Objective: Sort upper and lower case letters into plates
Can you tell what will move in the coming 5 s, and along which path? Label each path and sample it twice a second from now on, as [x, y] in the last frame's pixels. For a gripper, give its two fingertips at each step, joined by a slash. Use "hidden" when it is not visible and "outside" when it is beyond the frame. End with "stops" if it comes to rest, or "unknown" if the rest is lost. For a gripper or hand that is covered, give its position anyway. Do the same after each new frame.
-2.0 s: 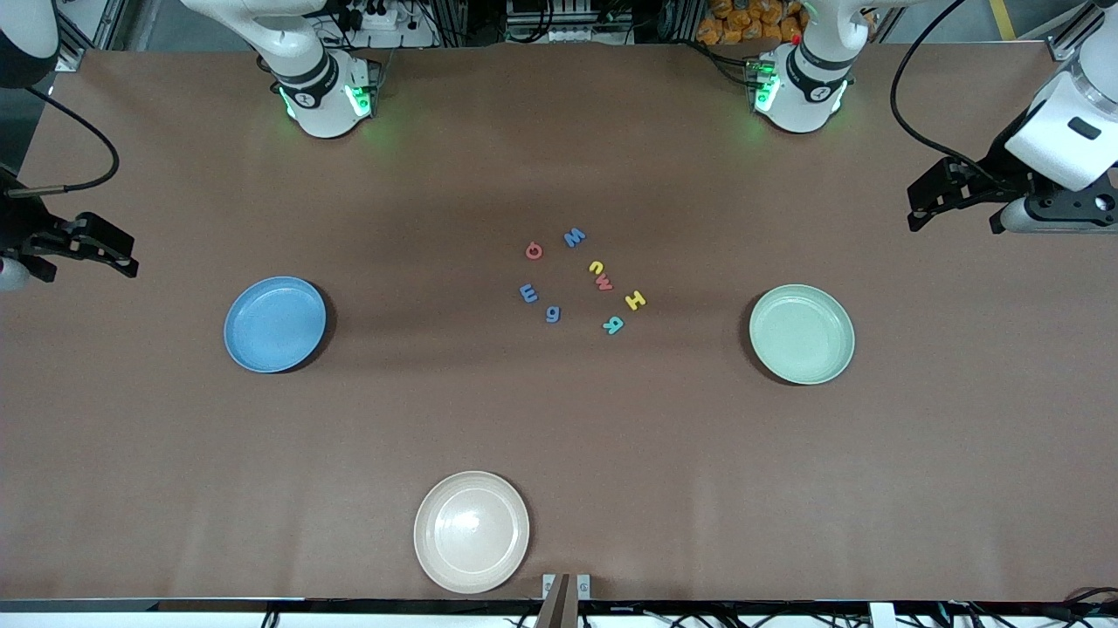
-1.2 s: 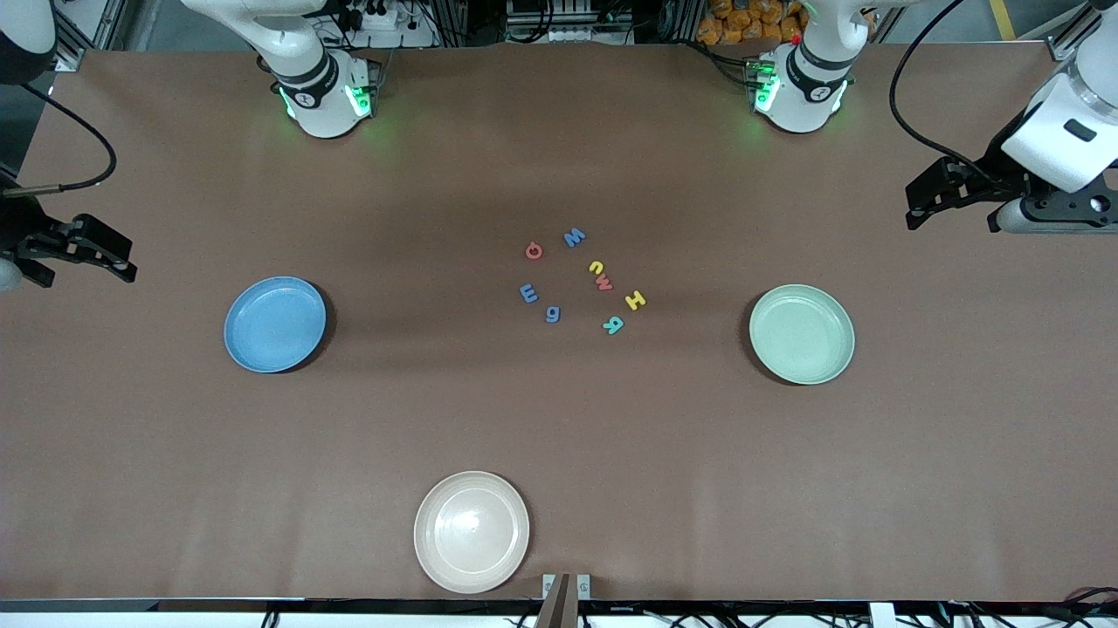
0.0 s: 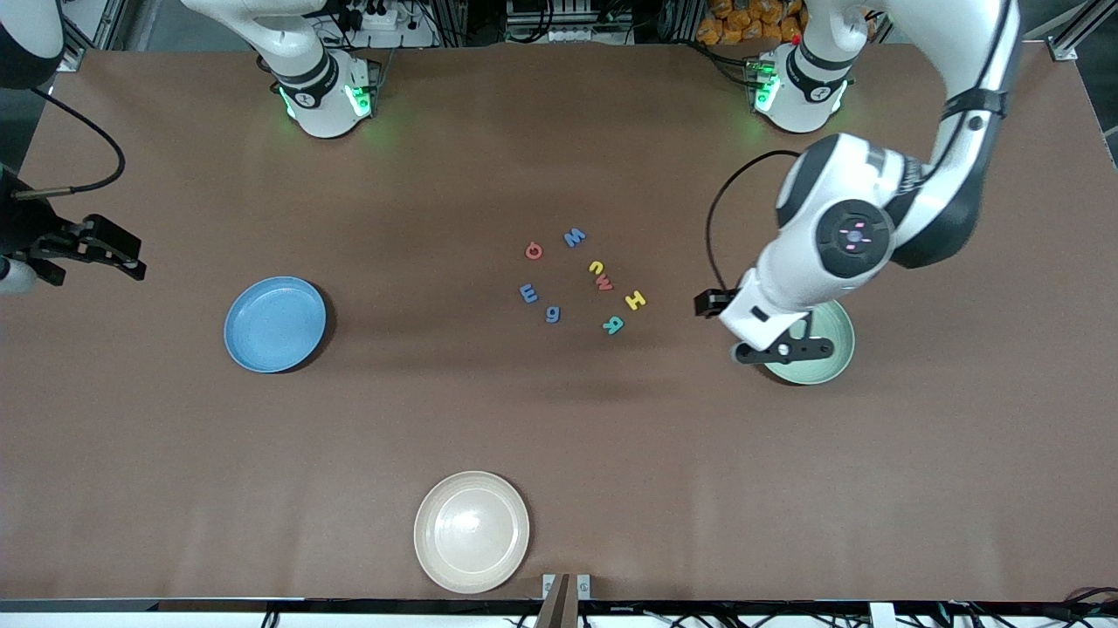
robot's left gripper: [711, 313]/[767, 310] [653, 331]/[694, 303] [616, 330]/[646, 296] [624, 322]/[653, 289] [621, 312]/[650, 280] [623, 313]/[652, 281] [624, 311]/[650, 282] [624, 310]/[647, 285] [627, 307]/[643, 290] stops
robot's right gripper: [66, 279]/[140, 274] [93, 284]/[162, 280] [110, 289]/[176, 285] [131, 318]/[185, 302] [174, 323]/[218, 305] [236, 330]/[284, 320] [342, 326]/[390, 319] [427, 319]/[472, 302] [500, 309]/[536, 288] [503, 304]/[538, 289] [510, 301]/[542, 287]

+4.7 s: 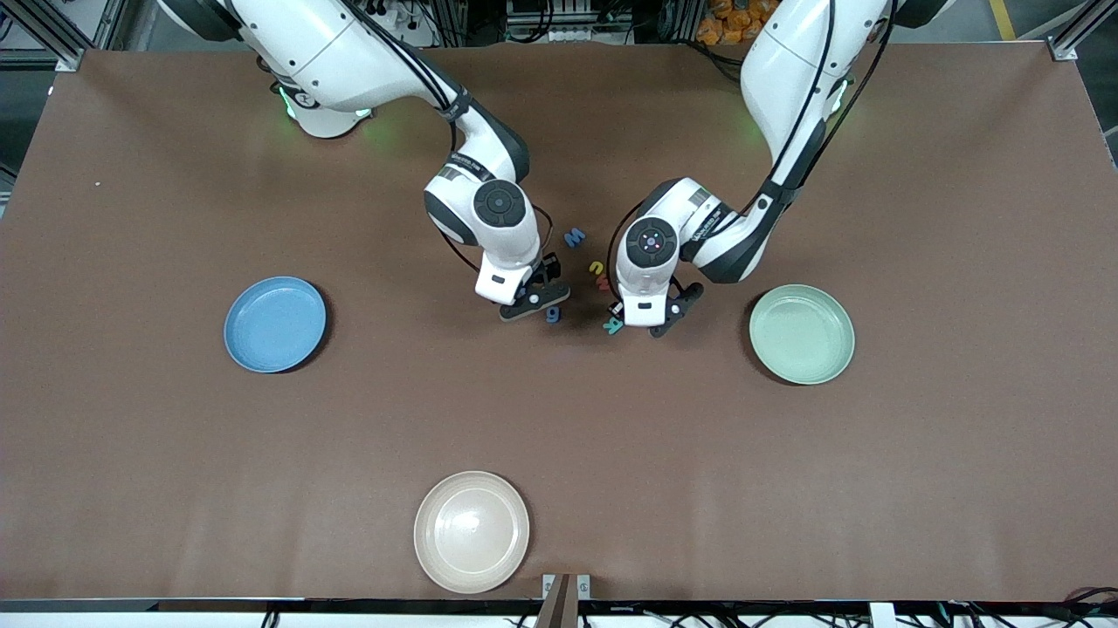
robot's left gripper: [627, 308]/[643, 292] [629, 307]/[640, 295] [637, 314]/[648, 302] [656, 312]/[668, 300] [714, 329]/[727, 318] [769, 336]/[783, 325] [758, 338]/[790, 315] [710, 344]/[745, 313] [638, 337]/[673, 307] [592, 345]/[624, 314] [598, 347]/[629, 317]
robot's right gripper: [508, 300]/[542, 287] [510, 300]/[540, 289] [510, 301]/[538, 290] [512, 299]/[538, 289] [520, 299]/[535, 293] [519, 304]/[532, 300] [470, 308]/[483, 306] [359, 322]/[374, 321] [263, 329]/[278, 327] [277, 312]/[289, 309] [253, 322]/[291, 312]

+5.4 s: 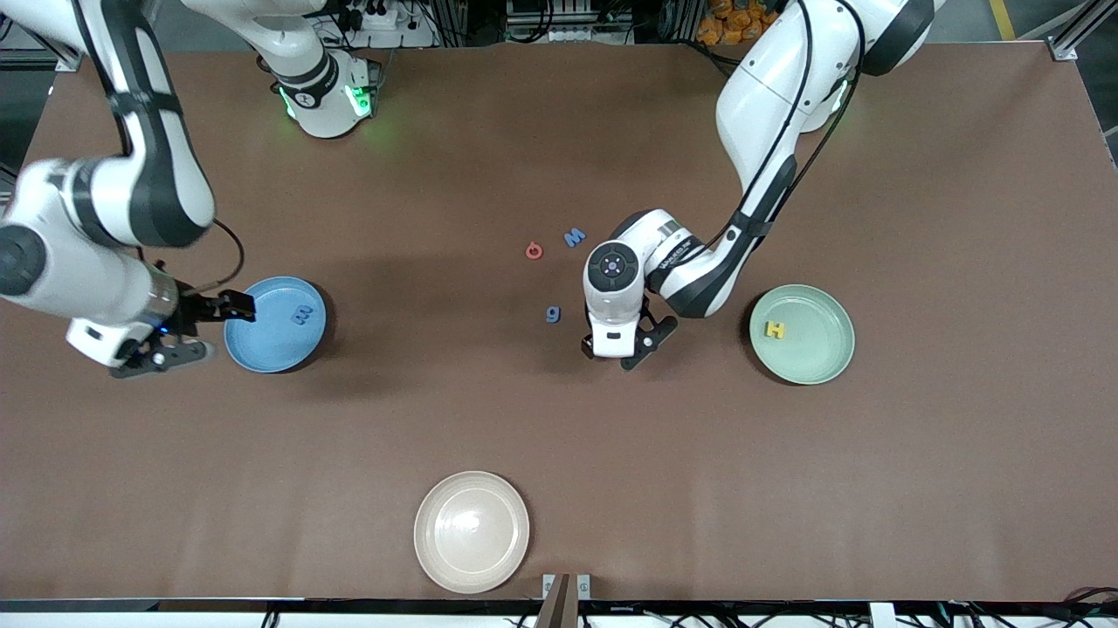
robot's left gripper: [602, 348]/[630, 321] [601, 346]/[626, 323] [599, 343]/[621, 321] [603, 338]/[616, 325] [622, 345]/[635, 333] [679, 347]/[694, 335] [722, 331]/[740, 322] [780, 325]/[800, 319] [793, 327]/[829, 322] [777, 325]/[827, 320] [771, 325]/[821, 318]
robot's right gripper: [196, 329]/[249, 316] [128, 310]/[193, 297] [132, 306]/[196, 292] [151, 305]/[216, 287] [163, 302]/[229, 286] [185, 296]/[250, 283] [254, 280]/[317, 268] [328, 265]/[389, 245] [409, 263]/[462, 238] [478, 250]/[528, 233] [523, 247]/[568, 233]

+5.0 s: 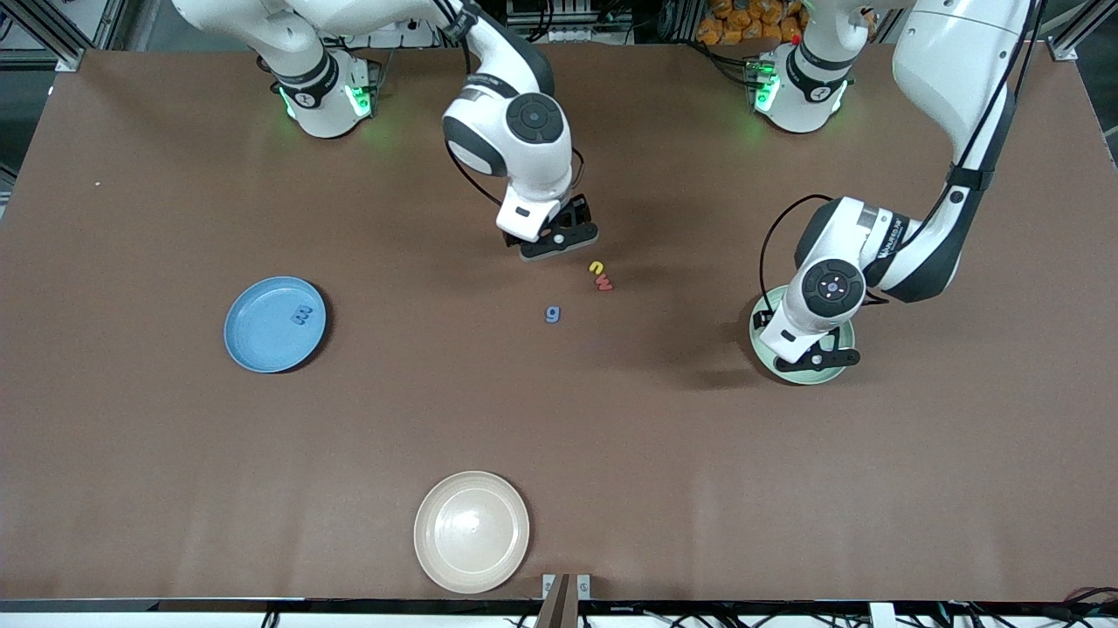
robot's right gripper: [524, 247]/[570, 233] [542, 251]/[584, 238] [549, 248]/[589, 234] [553, 247]/[591, 231] [539, 256]/[574, 240] [545, 265]/[580, 250] [572, 268]/[606, 256] [578, 270]/[608, 265] stops

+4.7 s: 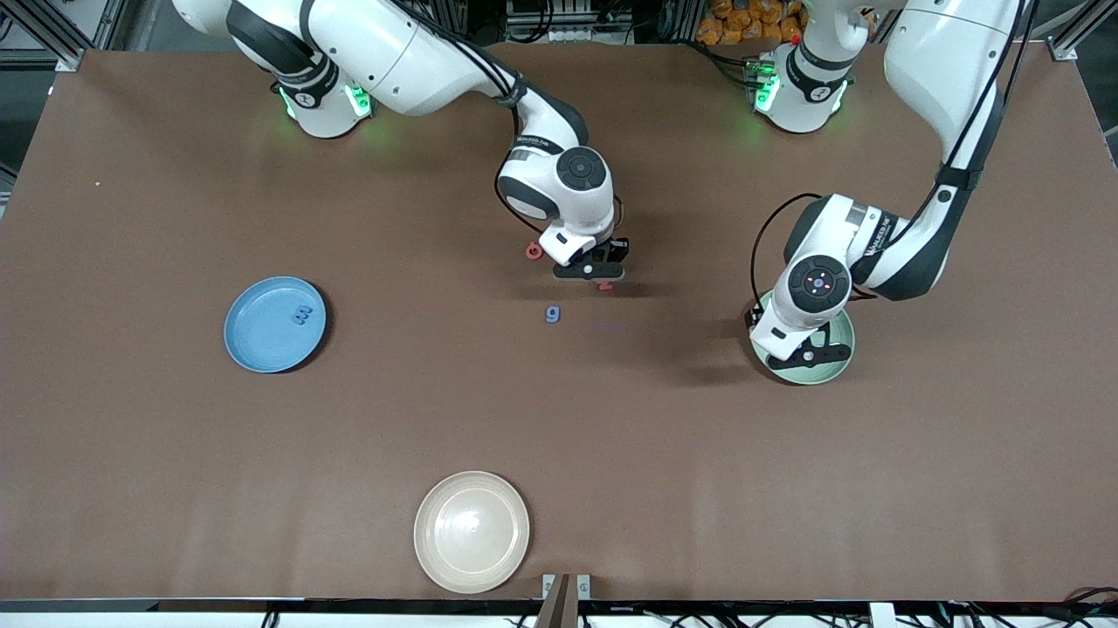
robot's left gripper: [763, 323]/[812, 314] [764, 323]/[812, 315] [764, 324]/[813, 315] [766, 330]/[815, 319] [776, 346]/[826, 334] [778, 359]/[828, 344] [735, 382]/[780, 363] [676, 370]/[720, 348] [609, 335]/[650, 311] [564, 300]/[600, 271] [559, 284]/[590, 254]
robot's right gripper: [581, 267]/[605, 266] [583, 266]/[603, 267] [584, 266]/[602, 267] [590, 266]/[602, 267] [588, 271]/[601, 272] [542, 264]/[556, 265] [392, 277]/[407, 277] [279, 302]/[293, 299] [264, 309]/[280, 304] [223, 314]/[270, 300] [159, 309]/[218, 293]

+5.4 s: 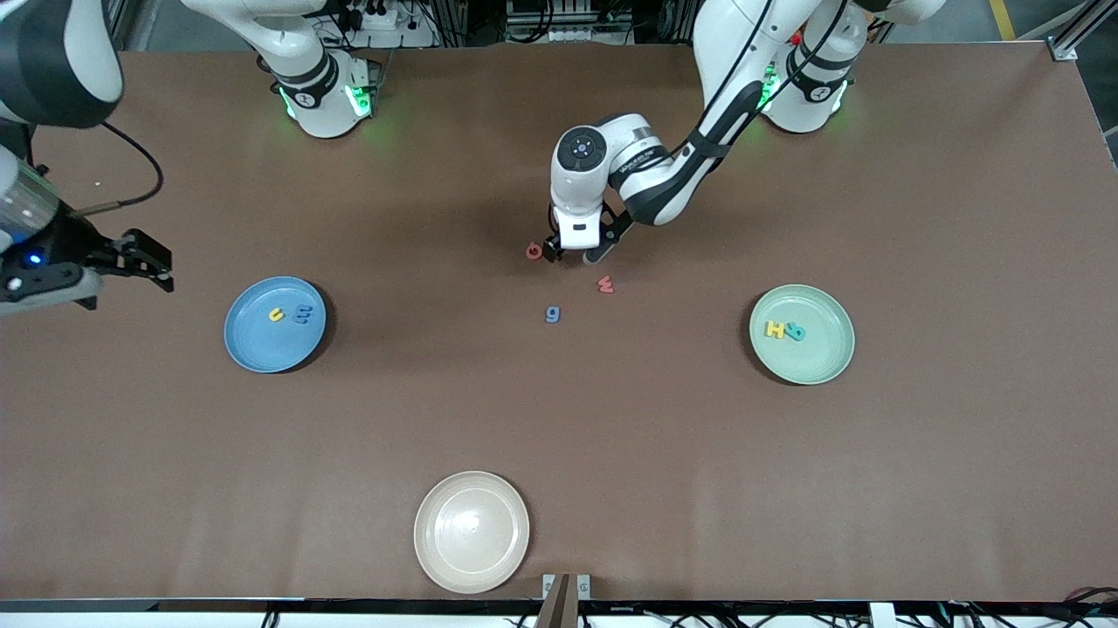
red letter w: [604, 284] [604, 284] [604, 284] [604, 284] [604, 284] [604, 284] [609, 293] [615, 304] stops
robot's left gripper: [558, 257]/[585, 227] [560, 238]/[587, 210] [567, 250]/[595, 223] [569, 253]/[594, 227] [566, 252]/[590, 226] [564, 248]/[582, 230] [567, 247]/[580, 235] [635, 303]/[649, 290] [726, 313]/[742, 301] [805, 310]/[823, 299] [828, 334]/[846, 324]
robot's right gripper: [98, 303]/[169, 287] [74, 282]/[147, 275] [88, 274]/[158, 266] stops

